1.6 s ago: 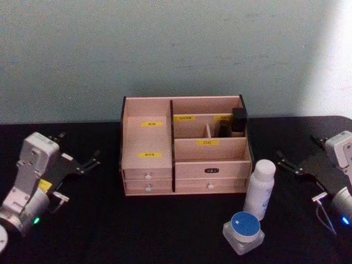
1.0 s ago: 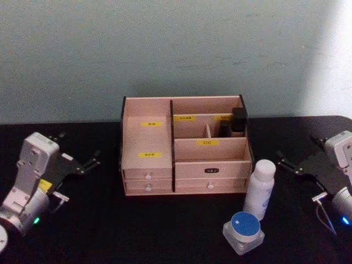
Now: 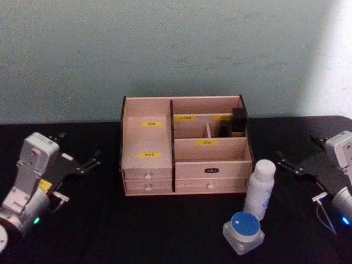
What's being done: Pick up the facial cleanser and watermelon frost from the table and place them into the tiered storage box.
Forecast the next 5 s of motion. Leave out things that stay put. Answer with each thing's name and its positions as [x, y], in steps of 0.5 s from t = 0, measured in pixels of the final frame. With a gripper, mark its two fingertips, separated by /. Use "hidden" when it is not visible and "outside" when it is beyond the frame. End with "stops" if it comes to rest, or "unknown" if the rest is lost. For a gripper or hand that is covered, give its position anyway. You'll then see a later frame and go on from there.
robot's right gripper: [280, 151]/[312, 134] [282, 156]/[314, 139] [289, 173]/[320, 156] [285, 196]/[313, 174] [266, 210]/[290, 187] [258, 201]/[284, 180] [252, 194]/[278, 174] [249, 192]/[274, 172] [250, 192]/[274, 172] [254, 187]/[269, 176] [254, 187]/[269, 176]

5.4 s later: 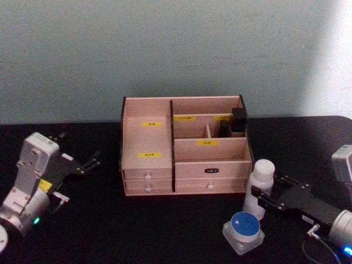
white spray bottle: [259, 190] [263, 179] [261, 153] [237, 121] [220, 110] [208, 105] [205, 105] [202, 106] [200, 108] [199, 115] [198, 122]
robot's right gripper: [255, 186]/[270, 175] [260, 175]/[275, 163] [258, 149]/[274, 136] [236, 117]/[252, 105] [210, 99]/[225, 89] [204, 99]/[219, 90] [201, 99]/[216, 90] [198, 99]/[213, 90] [195, 102]/[210, 93] [194, 110]/[208, 101] [193, 118]/[208, 109]

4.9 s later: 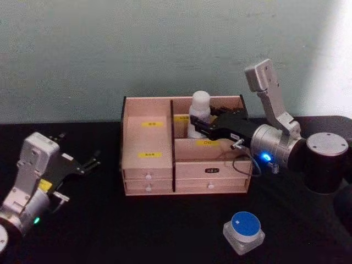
robot's right gripper: [194, 116]/[208, 107] [193, 121]/[207, 112] [193, 122]/[208, 113] [190, 125]/[211, 112] [189, 126]/[213, 111] [195, 125]/[219, 108] [219, 166]/[240, 142] [235, 209]/[252, 180] [237, 227]/[254, 197] [237, 228]/[252, 198] [234, 229]/[249, 199]

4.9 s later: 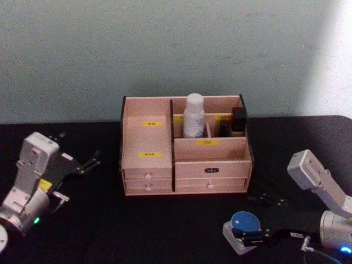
clear jar with blue lid: [244, 233] [244, 233] [244, 233] [244, 233] [244, 233] [244, 232] [244, 232] [244, 231] [234, 213] [223, 191] [194, 163]
robot's right gripper: [234, 229]/[250, 199] [232, 232]/[247, 202] [233, 235]/[247, 204] [233, 235]/[247, 204] [233, 235]/[248, 204] [234, 231]/[245, 207] [234, 230]/[245, 208] [234, 230]/[245, 208] [231, 219]/[242, 197] [214, 191]/[226, 170] [185, 161]/[198, 141]

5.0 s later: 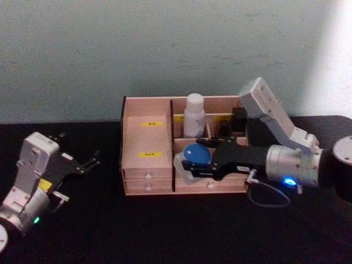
clear jar with blue lid: [194, 163] [173, 141] [160, 134] [149, 129] [149, 131] [149, 134] stops
robot's right gripper: [185, 161]/[198, 141] [162, 136]/[176, 119] [147, 126]/[161, 111] [137, 124]/[152, 109] [139, 126]/[154, 113] [139, 128]/[154, 114] [136, 131]/[158, 112] [138, 126]/[160, 106] [161, 105]/[185, 87] [216, 99]/[245, 83] [253, 108]/[288, 98]

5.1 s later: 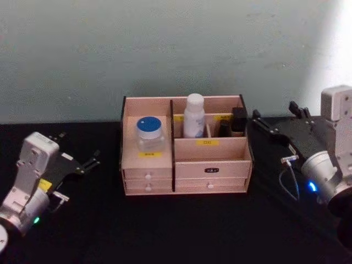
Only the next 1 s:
robot's right gripper: [257, 111]/[292, 103] [269, 129]/[303, 123] [263, 143]/[296, 136]

